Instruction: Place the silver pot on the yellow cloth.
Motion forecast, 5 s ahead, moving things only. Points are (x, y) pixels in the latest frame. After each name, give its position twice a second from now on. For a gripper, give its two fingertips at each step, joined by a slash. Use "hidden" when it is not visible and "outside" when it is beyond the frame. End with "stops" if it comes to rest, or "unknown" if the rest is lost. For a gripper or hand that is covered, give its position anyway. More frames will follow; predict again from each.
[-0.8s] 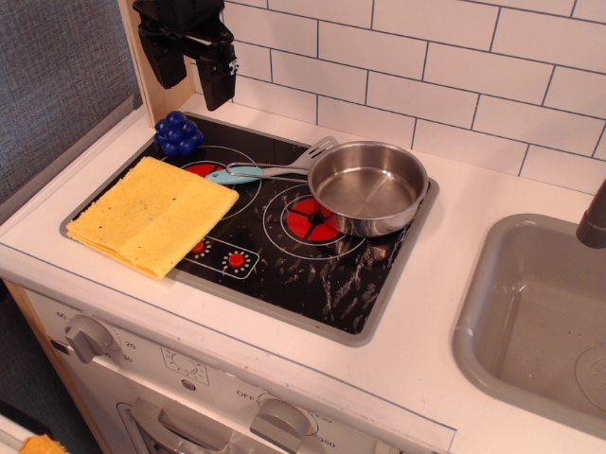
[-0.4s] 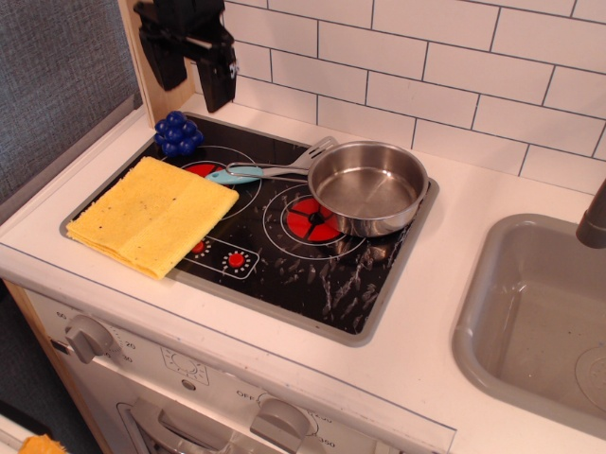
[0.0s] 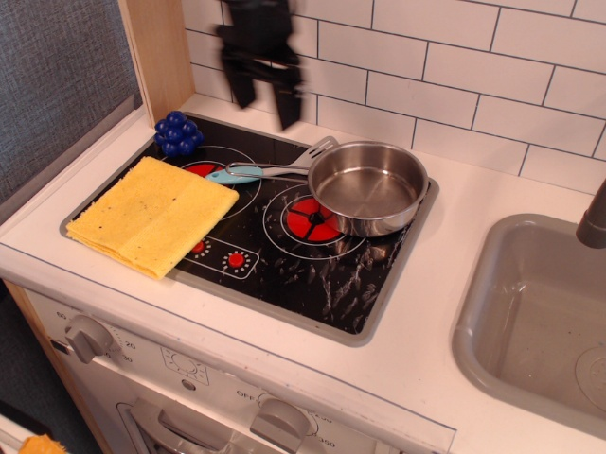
silver pot: (364, 187) (364, 187) (364, 187) (364, 187) (364, 187) (352, 179) (360, 169) (341, 145) (282, 136) (205, 154) (158, 177)
black robot gripper: (246, 104)/(290, 125) (313, 136)/(353, 168) (380, 168)/(416, 211) (399, 184)/(436, 228) (385, 189)/(426, 229) (385, 197)/(403, 213) (383, 197)/(394, 210) (364, 152)/(376, 162) (302, 131)/(314, 140) (222, 152)/(235, 159) (173, 174)/(187, 182)

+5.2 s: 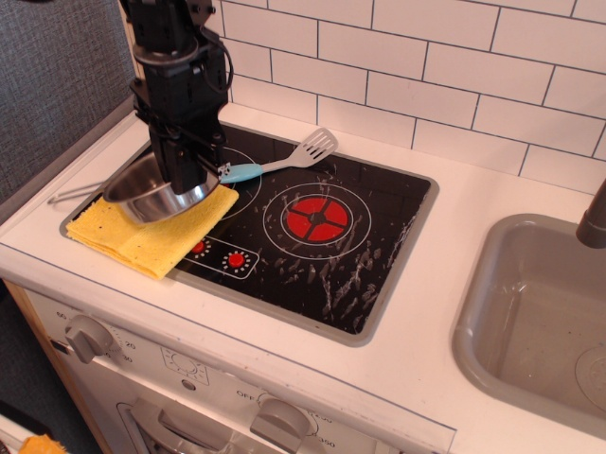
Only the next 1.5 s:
black robot gripper: (174, 182)/(187, 190) (171, 186)/(184, 194) (186, 177)/(217, 201) (205, 175)/(247, 206)

